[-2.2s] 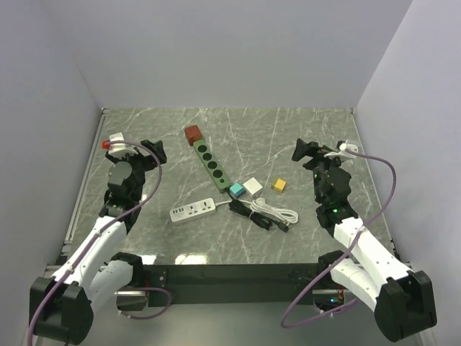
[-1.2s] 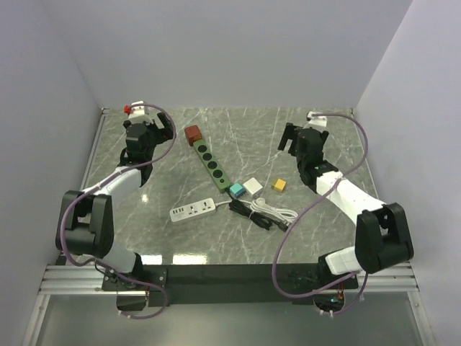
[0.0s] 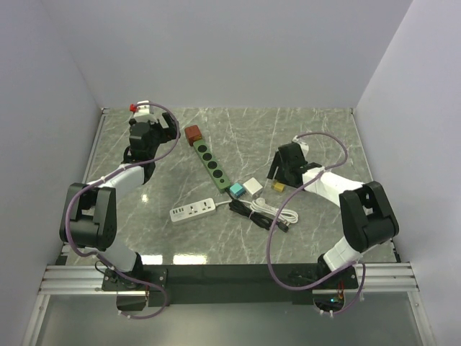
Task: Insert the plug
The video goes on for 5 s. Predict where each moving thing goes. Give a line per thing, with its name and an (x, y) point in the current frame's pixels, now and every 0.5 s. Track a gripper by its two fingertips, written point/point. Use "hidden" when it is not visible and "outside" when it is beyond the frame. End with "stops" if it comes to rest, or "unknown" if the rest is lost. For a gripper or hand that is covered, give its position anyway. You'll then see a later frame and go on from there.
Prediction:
yellow plug: (279, 186) (279, 186) hidden (241, 142) (237, 143) (231, 141) (230, 140) (228, 141) (227, 142) stops
robot's left gripper: (155, 126)/(177, 122) (156, 124)/(178, 121) (186, 127)/(206, 133) (214, 139)/(229, 152) (227, 143)/(241, 155) (223, 141)/(239, 151) (223, 142)/(239, 153) (224, 139)/(238, 148) (224, 140)/(239, 148) (230, 142)/(236, 146) (229, 147)/(233, 149)
robot's right gripper: (272, 175)/(288, 181) (275, 181)/(285, 184) (271, 168)/(281, 171) (249, 139)/(258, 142) (230, 137)/(239, 139) (228, 140)/(235, 142) (228, 138)/(235, 140) (227, 140)/(234, 141) (225, 141)/(231, 143) (225, 141)/(232, 143) (233, 145)/(242, 146)

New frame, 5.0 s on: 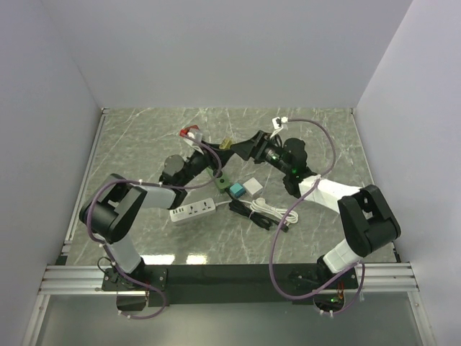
yellow plug: (226, 145) (229, 151) (232, 155) (234, 157) (236, 160) (238, 162) (244, 188) (259, 243) (263, 250) stops
robot's left gripper: (230, 146)/(234, 149) (233, 160)/(235, 160) (237, 159)/(238, 160) (237, 161)/(238, 162) (241, 166)/(242, 167) (242, 166)/(243, 168) (244, 174)/(245, 177) (234, 165)/(235, 167) (205, 133)/(221, 142) (188, 130)/(206, 135) (179, 130)/(199, 132)
robot's right gripper: (231, 145)/(241, 146) (240, 154)/(246, 148) (237, 162)/(240, 161) (240, 165)/(244, 162) (238, 166)/(241, 162) (239, 165)/(241, 163) (241, 163)/(241, 163) (243, 160)/(243, 160) (244, 187)/(256, 183) (249, 218)/(264, 219) (252, 240)/(268, 243)

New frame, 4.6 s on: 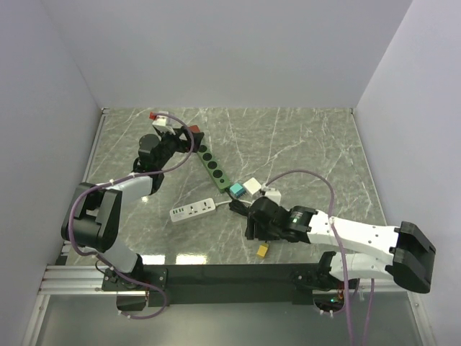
yellow plug: (263, 250) (261, 250) (259, 250) hidden (254, 157) (246, 161) (240, 169) (238, 171) (237, 173) stops
robot's left gripper: (184, 130)/(203, 133) (179, 130)/(199, 132) (179, 130)/(199, 132) (180, 132)/(199, 135) (194, 133)/(213, 146) (221, 147)/(233, 170) (231, 161)/(235, 188) (236, 168)/(237, 193) (235, 160)/(240, 185) (239, 163)/(243, 189) (240, 167)/(243, 184)
robot's right gripper: (246, 233)/(261, 234) (253, 242)/(269, 245) (254, 249)/(267, 252) (249, 226)/(257, 228) (255, 163)/(261, 166) (241, 160)/(246, 163) (238, 170)/(242, 171) (236, 173)/(239, 173) (233, 175)/(236, 175) stops

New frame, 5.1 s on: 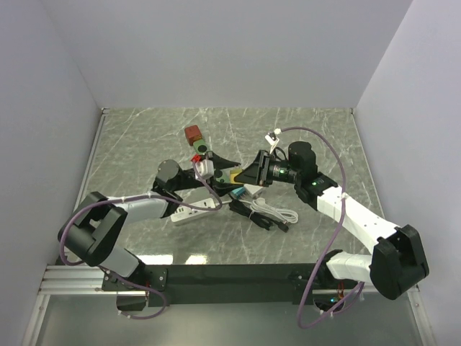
yellow plug: (236, 177) (246, 168) (241, 166) (240, 172) (240, 182) (241, 189) (239, 191) (241, 186) (242, 175) (231, 167) (224, 162)
robot's left gripper: (241, 167)/(243, 184) (248, 160)/(251, 175) (242, 160)/(244, 169) (242, 171)/(242, 176) (244, 185)/(242, 191) (244, 191)/(242, 196) (243, 193)/(241, 198) (239, 178)/(239, 189) (214, 160)/(226, 166) (190, 147)/(209, 148) (185, 151)/(203, 149)
robot's right gripper: (234, 178)/(238, 179) (245, 159)/(258, 158) (259, 169)/(274, 160) (241, 188)/(252, 171) (235, 195)/(243, 177) (233, 198)/(240, 181) (231, 196)/(234, 186) (233, 188)/(237, 179) (237, 176)/(243, 170) (227, 167)/(233, 163) (220, 165)/(225, 161)

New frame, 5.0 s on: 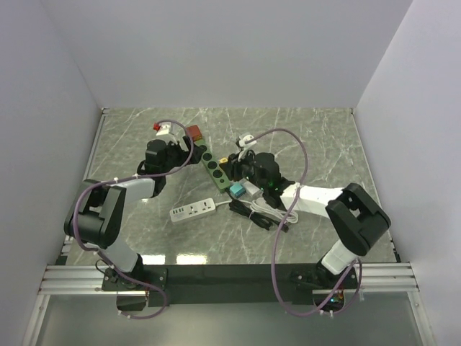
robot's left gripper: (185, 151)/(203, 149) (184, 150)/(202, 148) (184, 148)/(203, 146) (184, 148)/(203, 146) (185, 148)/(203, 145) (189, 152)/(208, 149) (191, 155)/(210, 152) stops

